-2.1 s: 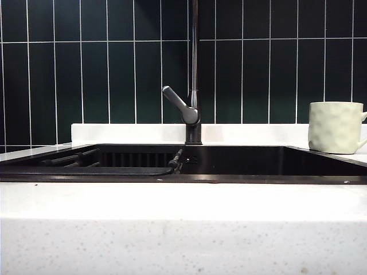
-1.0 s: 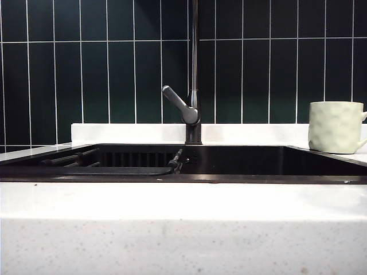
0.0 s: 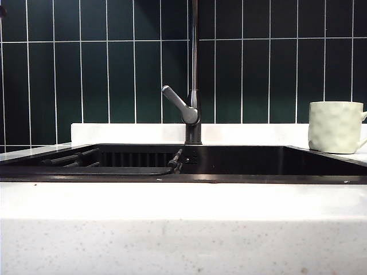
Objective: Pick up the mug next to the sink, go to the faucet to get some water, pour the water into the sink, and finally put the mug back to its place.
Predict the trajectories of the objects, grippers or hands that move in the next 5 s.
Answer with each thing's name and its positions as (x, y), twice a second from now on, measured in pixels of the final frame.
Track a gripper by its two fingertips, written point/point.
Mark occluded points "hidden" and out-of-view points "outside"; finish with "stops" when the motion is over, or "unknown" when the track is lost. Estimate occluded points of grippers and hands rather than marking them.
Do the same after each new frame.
pale green mug: (337, 127) (337, 127) (337, 127) (337, 127) (338, 127) (342, 128) (342, 128) (343, 127) (341, 119) (320, 88) (257, 72)
robot's left gripper: outside/(2, 4) (14, 22)/(19, 20) (18, 23)/(23, 21) (19, 26)/(24, 25) (19, 26)/(24, 25) (20, 26)/(25, 25) (21, 28)/(26, 27) (21, 30)/(26, 29) (31, 32)/(35, 30) (44, 19)/(48, 16) (71, 52)/(74, 50)
robot's right gripper: outside outside outside outside outside outside outside outside outside (365, 77)/outside (290, 74)/(293, 75)

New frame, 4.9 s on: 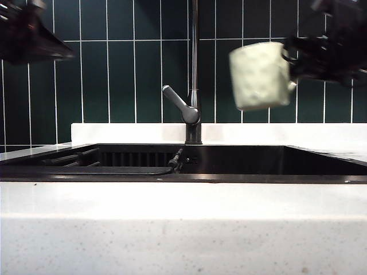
pale green mug: (261, 76) (234, 47) (219, 39) (205, 32) (202, 29) (199, 27) (198, 27) (197, 31) (198, 34) (202, 36) (246, 76)
robot's left gripper: (65, 49)/(68, 47) (108, 69)/(111, 68) (146, 88)/(152, 85) (170, 74)/(176, 70) (167, 83)/(174, 80) (170, 88)/(176, 86) (173, 93)/(177, 89) (173, 94)/(177, 90) (168, 96)/(175, 93) (160, 69)/(165, 67) (150, 4)/(150, 3)
robot's right gripper: (297, 76)/(300, 77) (263, 51)/(265, 52) (243, 48)/(245, 49) (229, 36)/(232, 37) (228, 31)/(230, 32) (224, 29)/(227, 30) (223, 30)/(225, 31) (222, 34)/(225, 35) (222, 34)/(225, 36) (227, 34)/(229, 35) (250, 48)/(252, 47)

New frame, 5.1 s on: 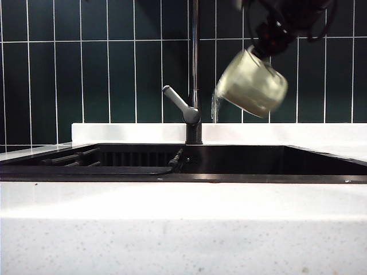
pale green mug: (252, 82) (271, 91) (274, 90) (276, 89) (289, 94) (336, 99) (348, 98) (350, 109) (350, 120) (352, 121) (357, 127)
robot's left gripper: outside outside outside (28, 22)/(28, 22) outside outside outside outside outside outside outside
robot's right gripper: (252, 53)/(254, 51) (259, 61)/(260, 59) (253, 53)/(252, 50) (252, 57)/(251, 54) (286, 67)/(288, 65) (363, 85)/(366, 85) outside outside outside outside outside

